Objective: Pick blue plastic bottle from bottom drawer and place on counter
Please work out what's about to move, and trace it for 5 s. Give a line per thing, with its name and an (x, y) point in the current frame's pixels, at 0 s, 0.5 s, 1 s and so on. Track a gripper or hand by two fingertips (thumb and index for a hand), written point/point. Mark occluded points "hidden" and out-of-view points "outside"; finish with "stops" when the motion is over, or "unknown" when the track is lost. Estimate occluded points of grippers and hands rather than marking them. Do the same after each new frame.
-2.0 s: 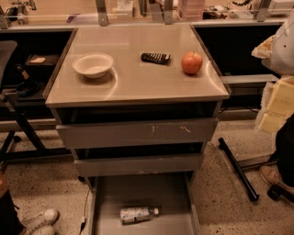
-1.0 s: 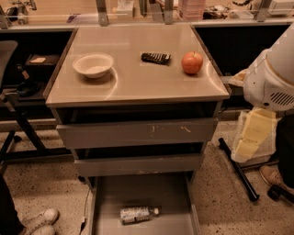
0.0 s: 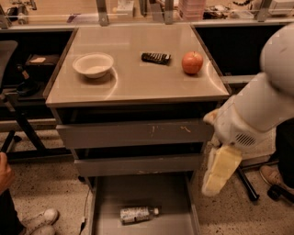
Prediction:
robot gripper: (208, 193)/(204, 119) (188, 214)/(186, 145) (175, 216)/(175, 152) (158, 217)/(162, 160) (146, 213)/(153, 161) (140, 219)/(147, 171) (134, 225)/(141, 181) (131, 227)/(138, 185) (131, 228)/(138, 187) (130, 230)/(137, 191) (129, 233)/(136, 195)
human hand: (0, 167)/(2, 153) outside outside (0, 166)/(6, 153) outside outside (12, 167)/(25, 151) outside (0, 171)/(0, 160) (1, 169)/(9, 154) (3, 167)/(17, 147)

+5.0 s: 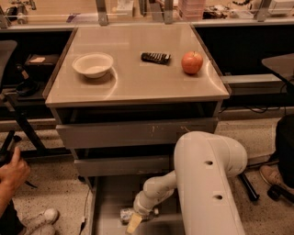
plastic bottle with blue and white label: (139, 215) (139, 215) (139, 215) (139, 215) (139, 214) (139, 214) (141, 214) (146, 209) (149, 204) (152, 199) (150, 194)
robot gripper: (129, 233)/(136, 195) (129, 233)/(136, 199) (130, 233)/(136, 200) (130, 228)/(135, 199) (130, 221)/(134, 205) (130, 220)/(134, 206) (131, 219)/(136, 205) (137, 215)/(141, 199) (141, 209)/(145, 193) (143, 204)/(147, 187) (140, 200)/(144, 182)
human hand: (3, 167)/(17, 147) (10, 163)/(25, 144) (10, 155)/(24, 137) (10, 158)/(20, 144) outside outside outside outside outside outside outside

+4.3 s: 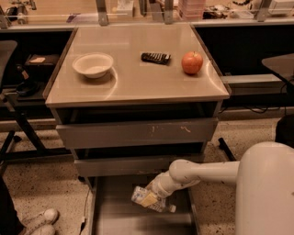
plastic bottle with blue and white label: (152, 201) (151, 196) (149, 191) (148, 187) (150, 182) (152, 175) (154, 156) (156, 150) (160, 130) (167, 101) (169, 71)
robot gripper: (143, 206)/(147, 189) (141, 202)/(145, 184) (138, 198)/(143, 178) (137, 194)/(142, 173) (139, 190)/(143, 168) (140, 184)/(144, 161) (139, 166)/(144, 140) (140, 161)/(145, 134) (144, 141)/(149, 113) (150, 112)/(154, 82) (153, 84)/(156, 54)

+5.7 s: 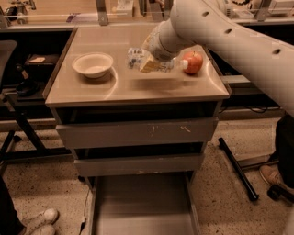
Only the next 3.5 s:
plastic bottle with blue and white label: (156, 61) (149, 69) (148, 70) (148, 70) (148, 66) (149, 61) stops
robot gripper: (142, 71)/(145, 46) (136, 79)/(139, 56) (135, 80)/(139, 57) (135, 80)/(139, 57) (135, 83)/(140, 50) (134, 85)/(142, 42) (134, 85)/(142, 41) (137, 82)/(143, 29)

